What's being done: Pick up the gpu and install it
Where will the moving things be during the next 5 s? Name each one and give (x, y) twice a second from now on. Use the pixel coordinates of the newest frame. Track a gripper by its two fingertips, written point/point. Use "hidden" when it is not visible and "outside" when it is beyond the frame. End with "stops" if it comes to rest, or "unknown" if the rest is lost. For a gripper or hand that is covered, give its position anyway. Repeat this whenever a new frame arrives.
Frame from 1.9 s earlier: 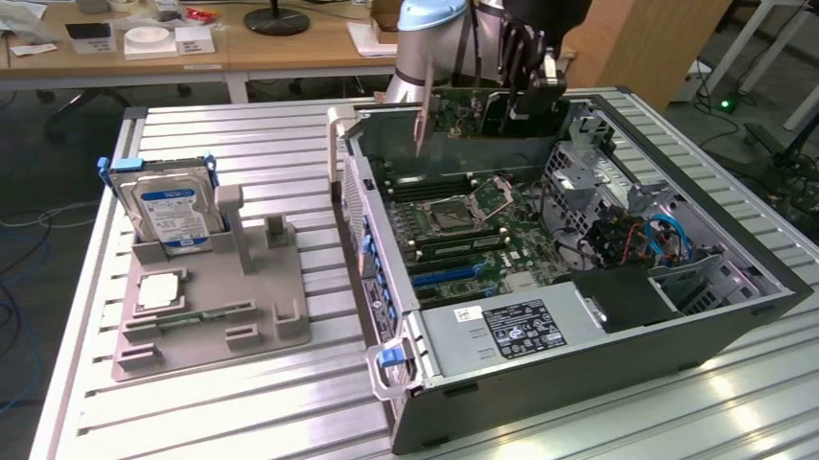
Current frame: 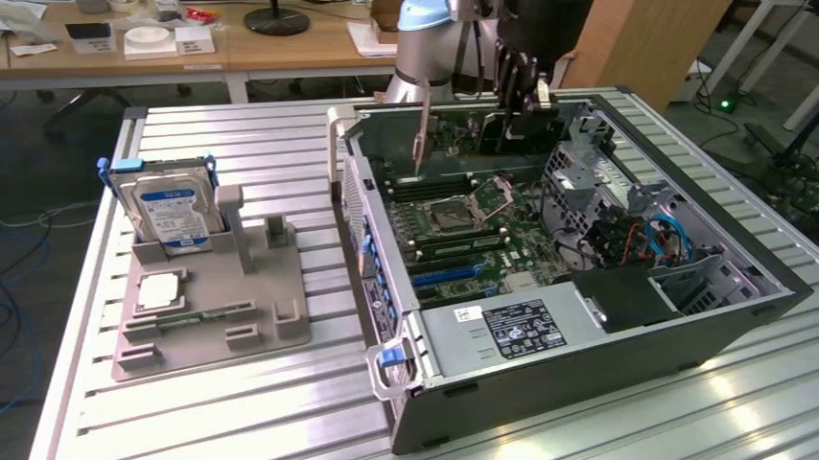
graphics card: (489, 133) (487, 141) (486, 149) (485, 156) (482, 162) (480, 169) (478, 175) (475, 181) (472, 187) (470, 193) (468, 198)
gripper: (500, 140)/(504, 151) (497, 146)/(502, 157) (495, 153)/(500, 164) (496, 160)/(501, 171) (493, 165)/(498, 175) (491, 170)/(496, 181) (489, 176)/(494, 186) (489, 182)/(494, 193) (486, 188)/(491, 199) (480, 193)/(485, 204) (482, 201)/(487, 212)

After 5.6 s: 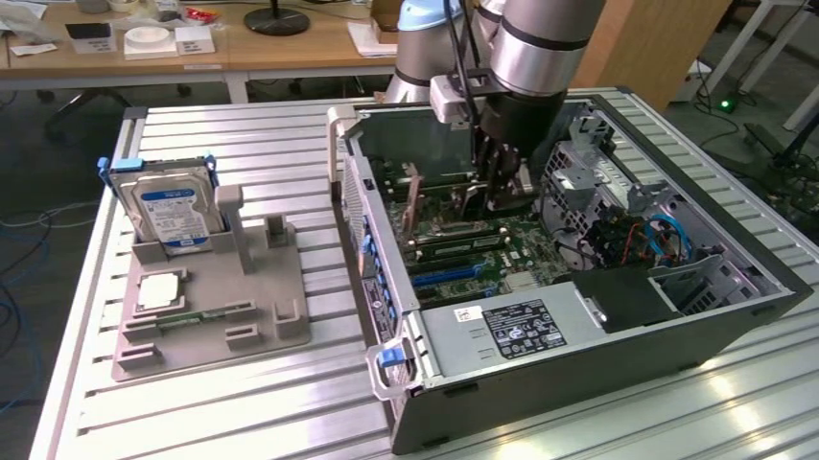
graphics card: (467, 204) (465, 209) (464, 213) (462, 217) (459, 223) (454, 230) (452, 235) (451, 241) (450, 245) stops
gripper: (481, 206)/(486, 217) (478, 210)/(484, 222) (479, 216)/(484, 227) (476, 219)/(481, 230) (474, 224)/(479, 235) (469, 230)/(474, 241) (469, 237)/(474, 249) (468, 242)/(472, 254) (466, 247)/(471, 258) (464, 250)/(469, 262) (462, 253)/(466, 265)

